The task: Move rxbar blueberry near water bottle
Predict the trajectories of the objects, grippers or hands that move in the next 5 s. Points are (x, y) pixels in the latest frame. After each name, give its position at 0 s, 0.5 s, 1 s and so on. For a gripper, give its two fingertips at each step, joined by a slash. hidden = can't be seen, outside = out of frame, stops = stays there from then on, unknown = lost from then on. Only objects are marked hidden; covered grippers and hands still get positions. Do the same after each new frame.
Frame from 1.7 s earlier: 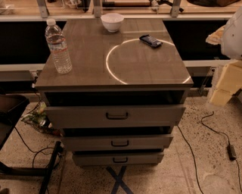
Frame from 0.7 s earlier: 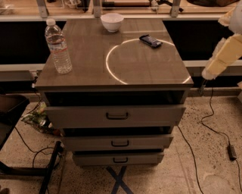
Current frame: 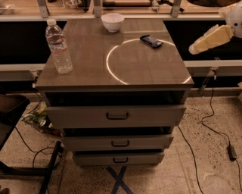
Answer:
robot gripper: (191, 51)/(196, 44) (188, 45)/(193, 39) (182, 43)/(187, 37) (172, 43)/(177, 37) (156, 41)/(161, 36) (148, 44)/(153, 39) (143, 46)/(148, 41) (139, 47)/(146, 40) (139, 46)/(150, 37) (141, 45)/(147, 39) (142, 44)/(146, 39)

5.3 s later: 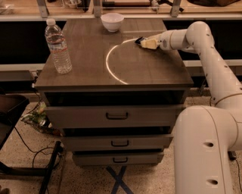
dark blue rxbar snack bar: (147, 43) (147, 43) (147, 43) (147, 43) (147, 43) (148, 41) (149, 34) hidden hidden hidden hidden
robot gripper: (142, 44)/(146, 39) (142, 44)/(146, 39) (142, 44)/(146, 39) (142, 44)/(146, 39) (142, 44)/(146, 39) (142, 42)/(147, 37) (144, 35)/(148, 30) outside outside outside outside

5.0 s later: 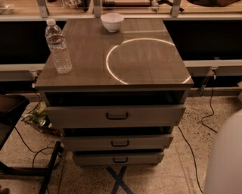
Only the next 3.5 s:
dark blue rxbar snack bar: hidden hidden hidden (119, 40) (110, 49) (101, 57) (98, 60) (101, 63)
robot gripper: outside outside outside (113, 43)/(117, 35) (104, 51)/(108, 44) (96, 59)/(100, 52) (93, 62)/(97, 55) (92, 63)/(99, 53)

